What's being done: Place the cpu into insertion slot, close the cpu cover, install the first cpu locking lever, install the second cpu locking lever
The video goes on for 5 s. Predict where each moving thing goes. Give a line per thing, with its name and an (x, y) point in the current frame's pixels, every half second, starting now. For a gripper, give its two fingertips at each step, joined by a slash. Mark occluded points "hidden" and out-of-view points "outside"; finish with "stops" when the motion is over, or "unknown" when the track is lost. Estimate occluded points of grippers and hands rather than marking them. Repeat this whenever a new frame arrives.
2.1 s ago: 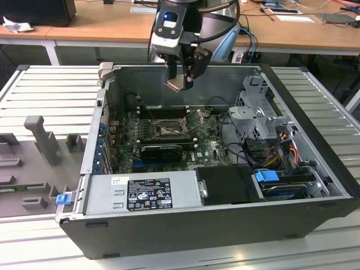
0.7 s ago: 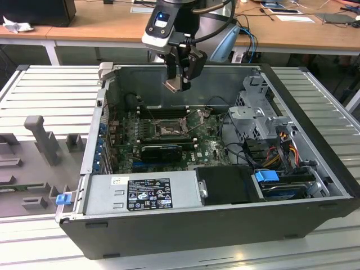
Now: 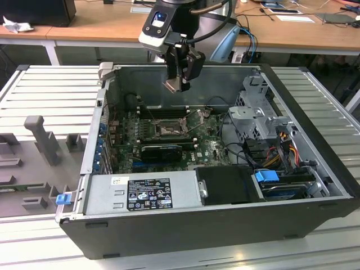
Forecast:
square silver CPU: (177, 84) (177, 84) (177, 85) (177, 85) (177, 85) (177, 86) (177, 87) (177, 89) (177, 90) (177, 93) (177, 96)
gripper: (184, 91)/(173, 81) (183, 91)/(173, 81) (183, 91)/(173, 81) (183, 92)/(173, 81) (182, 92)/(174, 82) (182, 93)/(175, 82) (181, 95)/(176, 83) (181, 96)/(176, 84) (180, 97)/(177, 85) (180, 100)/(176, 88) (179, 104)/(177, 92)

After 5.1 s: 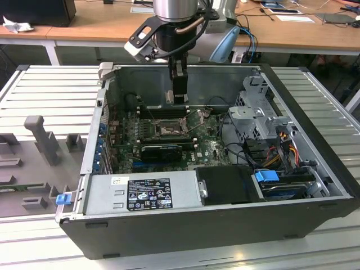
square silver CPU: (177, 97) (177, 99) (177, 100) (176, 103) (176, 106) (176, 110) (174, 114) (173, 116) (172, 119) (171, 122) (170, 124)
gripper: (179, 104)/(177, 92) (178, 105)/(177, 94) (178, 108)/(177, 96) (179, 110)/(177, 98) (178, 114)/(176, 102) (177, 118)/(176, 106) (176, 121)/(174, 109) (174, 125)/(172, 113) (173, 127)/(172, 116) (172, 129)/(171, 118) (171, 131)/(170, 120)

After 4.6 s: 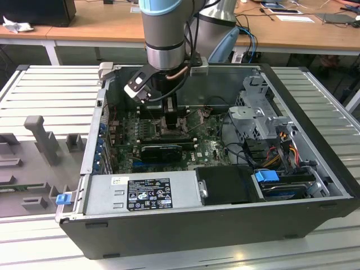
gripper: (172, 129)/(170, 118) (171, 132)/(170, 120) (171, 133)/(170, 122) (171, 134)/(170, 123) (171, 135)/(170, 124) (171, 135)/(170, 124) (171, 135)/(170, 122) (171, 134)/(170, 121) (171, 130)/(170, 124) stops

